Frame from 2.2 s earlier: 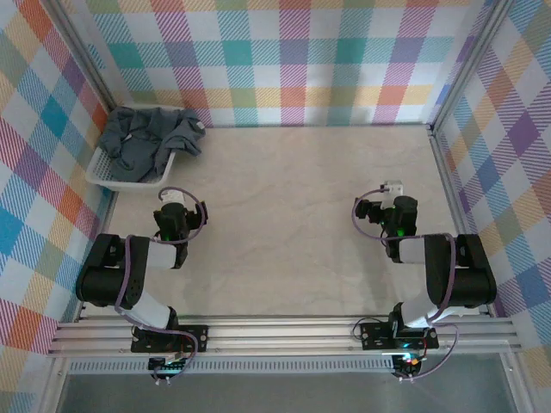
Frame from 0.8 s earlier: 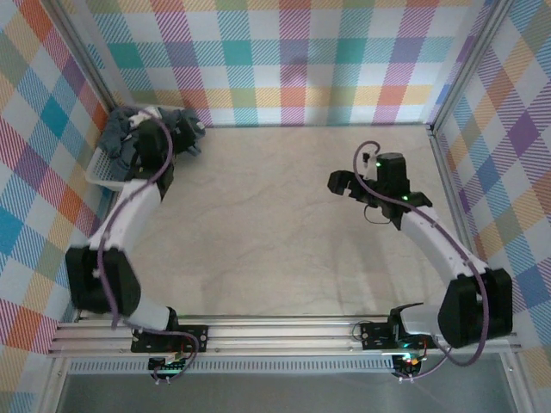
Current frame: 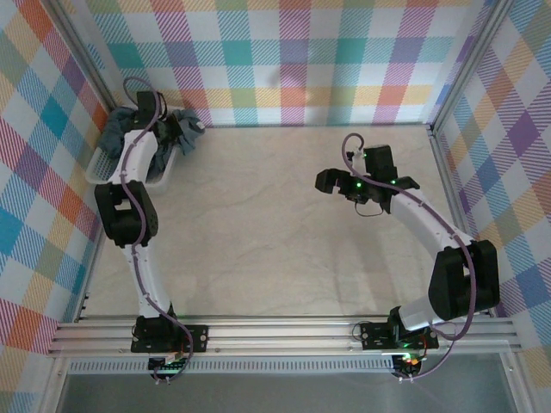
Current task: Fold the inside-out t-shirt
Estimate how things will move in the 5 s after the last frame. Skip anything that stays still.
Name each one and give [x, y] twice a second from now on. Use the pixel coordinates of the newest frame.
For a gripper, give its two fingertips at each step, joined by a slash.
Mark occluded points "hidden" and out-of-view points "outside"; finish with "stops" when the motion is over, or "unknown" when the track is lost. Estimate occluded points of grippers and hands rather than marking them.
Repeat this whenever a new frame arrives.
dark grey-blue t-shirt: [148, 142] [210, 90] [246, 148] [281, 207] [308, 252] [299, 247] [290, 242] [286, 241] [284, 241] [263, 194] [274, 199]
robot's left gripper: [172, 131]/[173, 131] [204, 44]/[204, 44] [204, 175]/[222, 173] [268, 233]/[288, 233] [219, 212]/[241, 205] [239, 212]/[239, 212] [196, 175]/[197, 175] [185, 225]/[185, 225] [167, 201]/[168, 201] [96, 155]/[97, 155] [86, 135]/[86, 135]
robot's right gripper: [317, 183]/[340, 190] [312, 173]/[334, 180] [316, 187]/[339, 195] [342, 247]/[350, 250] [357, 214]/[359, 215] [315, 219]/[334, 223] [326, 198]/[355, 201] [333, 194]/[354, 199] [356, 177]/[356, 177] [391, 140]/[393, 141] [422, 115]/[423, 115]

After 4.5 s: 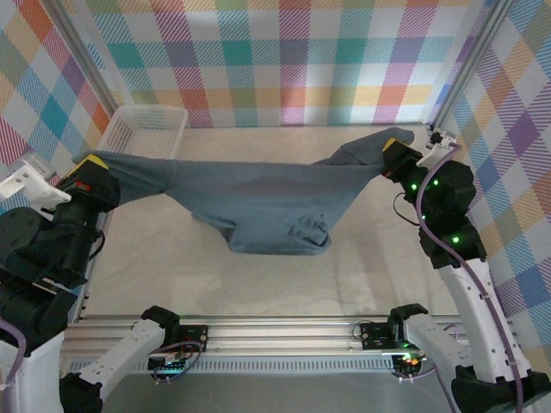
dark grey-blue t-shirt: [263, 194] [274, 199] [286, 204] [296, 198] [306, 189] [313, 182] [313, 182] [313, 182] [314, 182] [315, 182] [310, 182]
robot's left gripper: [96, 155]/[96, 155] [85, 134]/[85, 134] [96, 76]/[96, 76] [198, 104]/[217, 94] [219, 155]/[245, 159] [211, 190]/[241, 206] [204, 194]/[235, 210] [207, 199]/[238, 215] [237, 222]/[262, 239] [259, 209]/[263, 211] [253, 195]/[253, 195]
robot's right gripper: [391, 140]/[393, 141] [424, 115]/[424, 115] [436, 66]/[436, 66] [379, 61]/[408, 78] [319, 170]/[344, 174] [273, 238]/[287, 233] [272, 241]/[281, 237] [275, 231]/[275, 231] [272, 215]/[272, 215] [273, 222]/[274, 222] [271, 243]/[291, 220]

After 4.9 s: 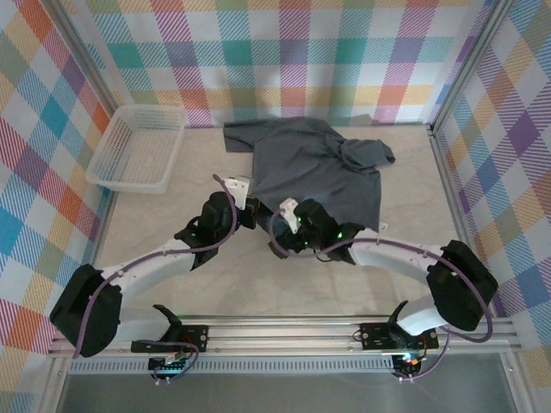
dark grey-blue t-shirt: [313, 180] [297, 189] [282, 197] [271, 200] [271, 200] [272, 194] [275, 193] [276, 191] [279, 186] [282, 185] [284, 185]
robot's left gripper: [255, 196]/[256, 197] [234, 197]/[235, 197] [188, 205]/[189, 205] [236, 212]/[261, 231] [261, 199]/[283, 213] [256, 189]/[256, 190] [272, 204]/[273, 204] [276, 187]/[277, 187] [292, 164]/[293, 164] [318, 139]/[319, 138] [332, 136]/[333, 136]
robot's right gripper: [273, 240]/[296, 221] [278, 223]/[299, 202] [310, 213]/[322, 205] [307, 200]/[307, 200] [300, 204]/[301, 203] [335, 201]/[340, 199] [317, 213]/[335, 208] [277, 216]/[277, 216] [295, 174]/[295, 174] [283, 187]/[283, 187] [272, 178]/[291, 177]

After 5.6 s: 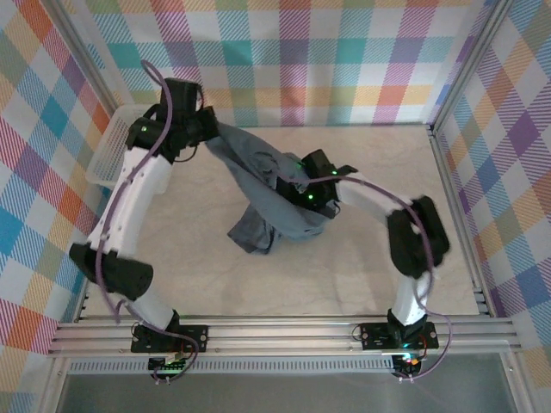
dark grey-blue t-shirt: [275, 191] [280, 197] [279, 210] [284, 219] [287, 229] [283, 226] [282, 225] [283, 226] [284, 225] [283, 226] [279, 225]
robot's left gripper: [210, 124]/[211, 124] [210, 210]/[227, 203] [256, 187]/[272, 179] [249, 211]/[250, 211] [266, 209]/[267, 209] [246, 202]/[246, 202] [246, 214]/[257, 216] [260, 200]/[272, 203] [276, 200]/[276, 200] [279, 207]/[279, 207] [240, 197]/[245, 196]
robot's right gripper: [290, 212]/[290, 212] [284, 151]/[284, 151] [280, 157]/[280, 157] [330, 230]/[334, 231] [286, 215]/[306, 207] [292, 194]/[292, 194] [290, 191]/[290, 191] [284, 193]/[284, 193] [304, 191]/[309, 192] [289, 220]/[301, 211] [274, 217]/[274, 217]

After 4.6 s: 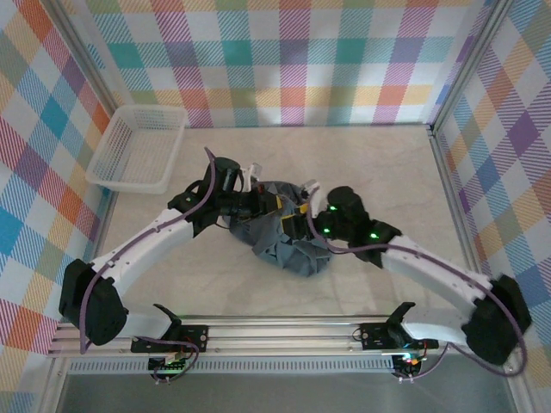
robot's left gripper: [279, 205]/[279, 205] [229, 202]/[236, 199] [241, 215]/[257, 221] [266, 201]/[266, 201] [267, 201]/[267, 201] [278, 225]/[291, 231] [288, 201]/[288, 201] [285, 207]/[285, 207] [259, 196]/[259, 196] [238, 206]/[248, 206] [261, 223]/[277, 230]
robot's right gripper: [282, 219]/[295, 211] [276, 215]/[276, 215] [283, 219]/[283, 219] [297, 206]/[297, 205] [314, 214]/[317, 213] [317, 219]/[324, 219] [295, 221]/[302, 221] [302, 229]/[317, 223] [282, 216]/[283, 216] stops

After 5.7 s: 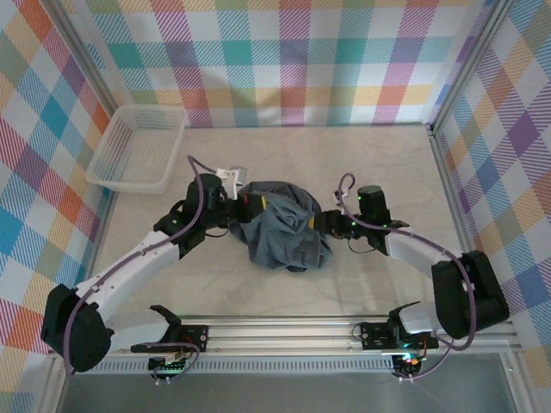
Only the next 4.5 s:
robot's left gripper: [265, 202]/[265, 202] [273, 216]/[273, 216] [267, 214]/[267, 214] [249, 211]/[259, 213] [250, 205]/[272, 218] [282, 207]/[282, 207] [291, 221]/[292, 221] [291, 219]/[291, 219] [277, 213]/[288, 210] [271, 222]/[281, 227]
robot's right gripper: [310, 223]/[314, 225] [297, 228]/[302, 225] [285, 222]/[285, 222] [286, 209]/[286, 208] [284, 219]/[284, 219] [309, 199]/[310, 199] [309, 241]/[317, 239] [301, 230]/[306, 229] [298, 229]/[298, 229] [299, 228]/[299, 228]

